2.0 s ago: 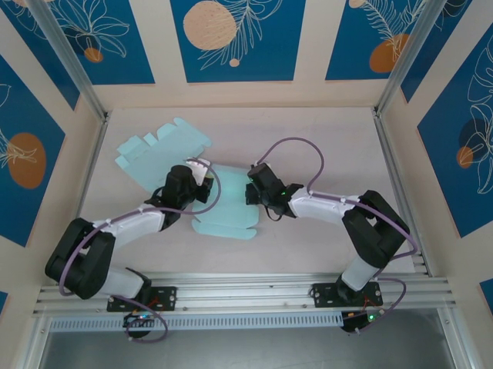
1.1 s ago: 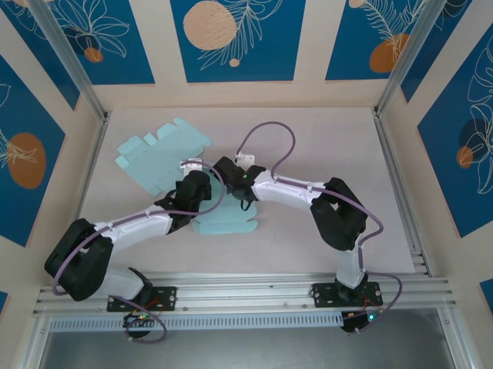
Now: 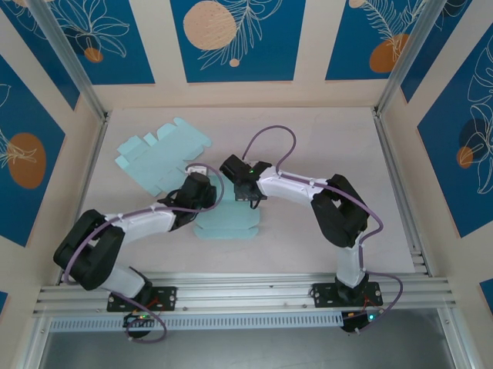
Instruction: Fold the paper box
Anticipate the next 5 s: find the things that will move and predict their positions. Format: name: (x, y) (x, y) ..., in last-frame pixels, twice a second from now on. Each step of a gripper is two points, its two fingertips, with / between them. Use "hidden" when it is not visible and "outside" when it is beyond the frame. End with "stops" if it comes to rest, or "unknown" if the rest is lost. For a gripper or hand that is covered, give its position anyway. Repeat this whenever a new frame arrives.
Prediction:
light blue paper box: (227, 207) (223, 208) (221, 209) (218, 211) (214, 214) (214, 213) (215, 211) (213, 208) (215, 205) (217, 201) (219, 198)
robot's left gripper: (201, 189)/(211, 189) (196, 195)/(205, 195) (196, 196)/(198, 196) (194, 198)/(196, 197) (182, 201)/(194, 196) (178, 191)/(192, 188) (186, 185)/(195, 184) (191, 180)/(195, 180) (191, 181)/(193, 181) (188, 188)/(190, 188) (193, 184)/(195, 184)
robot's right gripper: (250, 192)/(251, 192) (247, 194)/(248, 194) (241, 195)/(243, 195) (239, 193)/(240, 193) (237, 196)/(239, 196) (238, 197)/(239, 197) (238, 198)/(239, 198) (237, 197)/(238, 197) (236, 195)/(238, 195) (235, 196)/(240, 195) (241, 192)/(243, 192)

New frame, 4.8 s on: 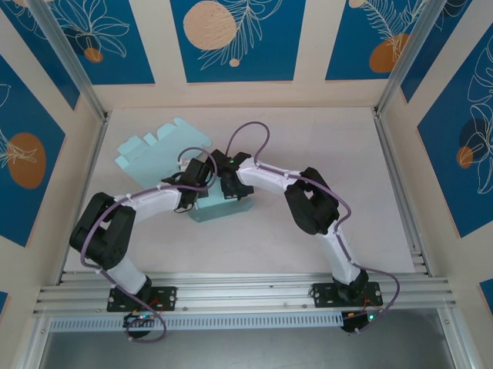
light blue paper box: (219, 198) (220, 197) (221, 197) (219, 201) (216, 206) (218, 208) (223, 209) (228, 209) (234, 202) (240, 195) (242, 193)
robot's left gripper: (191, 186)/(192, 186) (193, 183)/(197, 182) (181, 183)/(200, 179) (163, 192)/(179, 185) (170, 196)/(178, 193) (174, 205)/(181, 203) (180, 210)/(187, 208) (203, 224)/(208, 222) (220, 221)/(230, 219) (190, 195)/(206, 192) (210, 197)/(220, 194)
robot's right gripper: (239, 193)/(241, 193) (242, 191)/(244, 190) (243, 196)/(245, 195) (235, 204)/(245, 196) (217, 178)/(232, 168) (257, 176)/(277, 171) (260, 233)/(274, 233) (247, 204)/(259, 205) (262, 171)/(273, 173) (284, 199)/(297, 202) (265, 216)/(280, 220)

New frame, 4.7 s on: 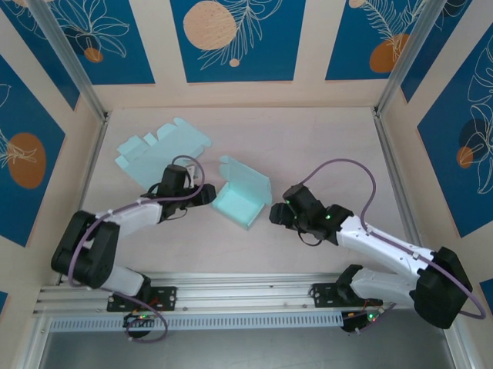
light blue paper box: (243, 192) (241, 193) (240, 194) (237, 193) (236, 193) (236, 193) (236, 192) (235, 190) (234, 188) (232, 179) (229, 185)
robot's left gripper: (202, 194)/(214, 192) (213, 199)/(223, 197) (223, 214)/(233, 211) (192, 201)/(206, 201) (192, 190)/(204, 194) (199, 179)/(211, 184) (203, 180)/(210, 183) (206, 182)/(209, 183) (212, 180)/(213, 181) (211, 169)/(211, 169) (211, 181)/(211, 181)
robot's right gripper: (275, 213)/(291, 217) (259, 213)/(274, 217) (253, 193)/(268, 196) (262, 192)/(278, 193) (268, 193)/(285, 189) (261, 178)/(276, 173) (256, 178)/(268, 174) (257, 181)/(264, 178) (253, 182)/(256, 181) (250, 171)/(252, 170) (250, 182)/(252, 181)

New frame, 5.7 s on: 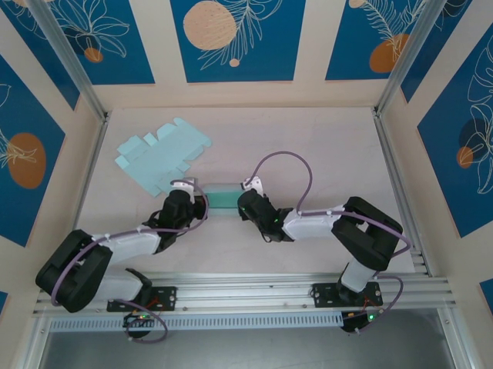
light blue paper box: (224, 200) (224, 201) (223, 201) (223, 202) (223, 202) (222, 204) (221, 208) (218, 208) (216, 208) (207, 208) (210, 203)
robot's left gripper: (206, 197)/(206, 197) (198, 208)/(204, 208) (188, 212)/(208, 210) (182, 217)/(202, 215) (180, 176)/(207, 178) (185, 182)/(211, 183) (187, 208)/(204, 206) (187, 208)/(201, 206) (179, 206)/(195, 203) (185, 200)/(190, 198) (186, 197)/(188, 196)
robot's right gripper: (245, 198)/(249, 196) (242, 204)/(251, 202) (234, 213)/(257, 205) (238, 224)/(265, 212) (254, 182)/(282, 182) (241, 191)/(264, 190) (246, 207)/(267, 207) (245, 208)/(266, 208) (242, 198)/(264, 200) (233, 198)/(251, 203) (219, 200)/(235, 205)

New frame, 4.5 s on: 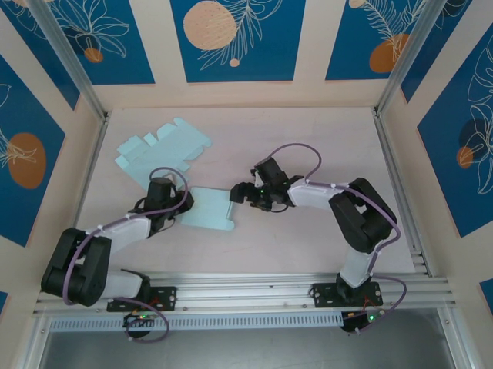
light blue paper box: (207, 208) (210, 203) (213, 198) (219, 198) (231, 203) (242, 209) (242, 207) (239, 201) stops
robot's left gripper: (185, 200)/(190, 198) (186, 197)/(188, 196) (184, 200)/(188, 197) (184, 183)/(206, 187) (224, 205)/(236, 234) (228, 210)/(232, 229) (227, 210)/(230, 221) (221, 204)/(225, 214) (226, 195)/(229, 209) (213, 172)/(226, 196) (197, 186)/(216, 193)
robot's right gripper: (233, 198)/(251, 203) (219, 200)/(235, 205) (219, 197)/(226, 200) (235, 192)/(242, 197) (249, 205)/(256, 212) (251, 210)/(258, 218) (255, 197)/(269, 214) (281, 182)/(297, 194) (270, 189)/(290, 187) (261, 179)/(278, 173) (263, 182)/(275, 176)

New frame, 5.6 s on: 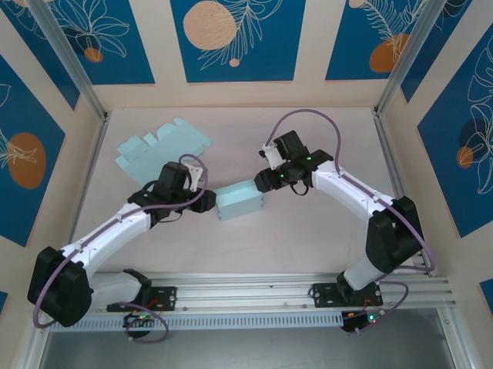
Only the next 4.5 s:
light blue paper box: (239, 200) (236, 200) (233, 201) (229, 200) (227, 199) (228, 199) (228, 199) (228, 199) (228, 199) (227, 214)
robot's left gripper: (204, 196)/(214, 198) (211, 198)/(214, 198) (209, 196)/(214, 197) (202, 189)/(210, 191) (200, 190)/(202, 191) (204, 190)/(204, 190) (204, 191)/(205, 191) (204, 192)/(204, 192) (204, 192)/(204, 192) (203, 202)/(203, 202)
robot's right gripper: (259, 184)/(271, 178) (255, 186)/(260, 184) (254, 187)/(257, 186) (252, 189)/(255, 188) (252, 189)/(255, 188) (253, 189)/(254, 188) (252, 189)/(253, 189) (250, 187)/(250, 187) (250, 187)/(250, 187) (249, 197)/(249, 197)

